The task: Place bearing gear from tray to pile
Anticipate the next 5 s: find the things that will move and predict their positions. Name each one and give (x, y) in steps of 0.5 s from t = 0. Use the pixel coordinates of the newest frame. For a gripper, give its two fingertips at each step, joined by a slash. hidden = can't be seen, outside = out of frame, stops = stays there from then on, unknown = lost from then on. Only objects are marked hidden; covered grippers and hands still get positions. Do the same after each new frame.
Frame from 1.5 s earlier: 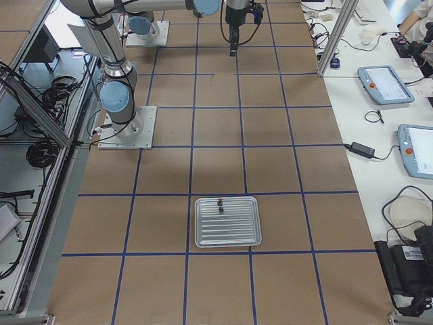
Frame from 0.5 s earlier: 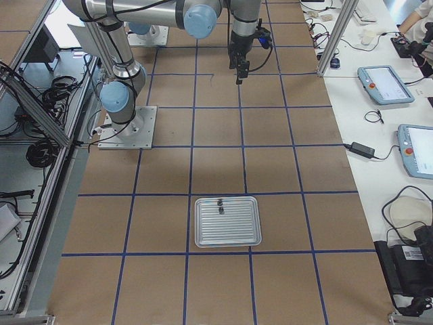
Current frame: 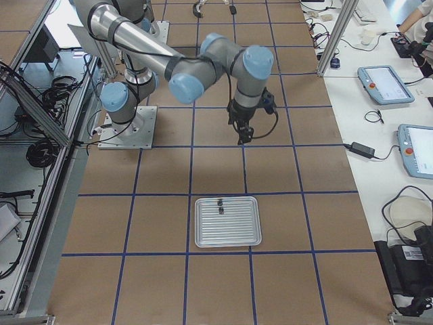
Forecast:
small black bearing gear: (220, 202) hidden hidden hidden hidden hidden hidden hidden (245, 128) (240, 102) (234, 77)
robot's right gripper: (232, 143)/(242, 163) (225, 199)/(240, 217) (214, 207)/(230, 221) (215, 205)/(228, 215) (217, 206)/(227, 214) (219, 209)/(224, 212) (220, 209)/(224, 212) (231, 186)/(234, 190) (248, 115)/(249, 119) (238, 72)/(238, 75) (228, 56)/(227, 62)

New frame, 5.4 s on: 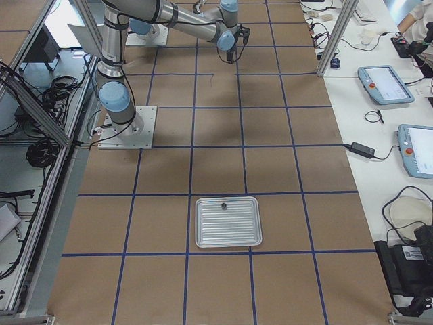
small black bearing gear: (224, 205) (224, 205) (224, 205) (224, 205) hidden hidden hidden hidden hidden hidden (252, 140)
robot's left gripper: outside (229, 1)/(228, 9) (236, 22)/(233, 30) (240, 38)/(234, 45) (238, 45)/(230, 52) (237, 51)/(230, 58) (235, 54)/(228, 61) (232, 58)/(229, 61) (234, 55)/(233, 55) (241, 28)/(240, 29) outside/(232, 0)
robot's right gripper: (233, 53)/(231, 64) (248, 77)/(249, 91) (242, 131)/(249, 148) (219, 177)/(230, 195) (213, 199)/(230, 212) (215, 202)/(232, 213) (217, 202)/(231, 212) (218, 204)/(228, 212) (222, 206)/(226, 209) (238, 184)/(242, 188) (249, 125)/(251, 129)

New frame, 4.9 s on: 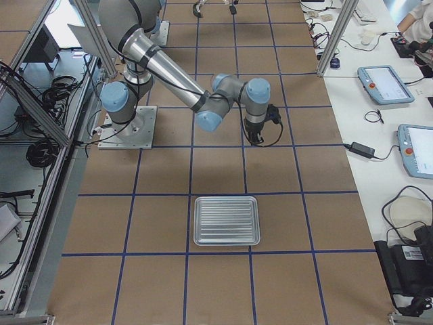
small black bearing gear: (254, 144) (241, 107) (228, 71) (225, 66) stops
robot's left gripper: (234, 1)/(234, 2) outside outside outside outside outside outside outside outside outside (239, 4)/(238, 12)
robot's right gripper: (250, 131)/(252, 135) (237, 84)/(237, 87) (227, 64)/(226, 66) (226, 62)/(225, 66) (243, 62)/(245, 73) (237, 46)/(239, 59) (238, 44)/(239, 58) stops

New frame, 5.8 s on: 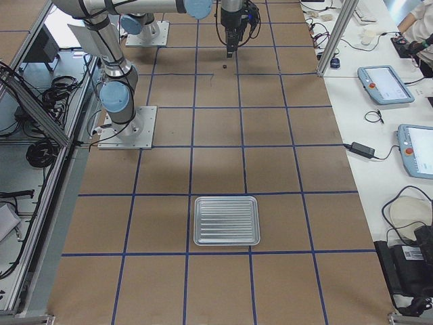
robot's left gripper: (240, 40)/(236, 49) (236, 53)/(230, 61) (230, 58)/(224, 66) (228, 60)/(222, 67) (227, 62)/(223, 67) (227, 64)/(224, 68) (228, 63)/(226, 65) (239, 40)/(238, 42) (238, 7)/(239, 9) (223, 3)/(224, 5) (218, 6)/(219, 7)

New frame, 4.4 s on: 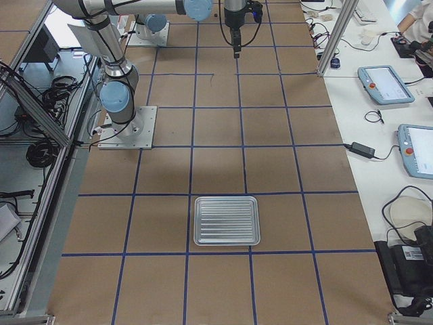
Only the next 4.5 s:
robot's left gripper: (227, 2)/(227, 4) (219, 6)/(219, 7) (217, 7)/(218, 8) (218, 6)/(219, 9) (222, 0)/(224, 6) outside outside outside outside outside

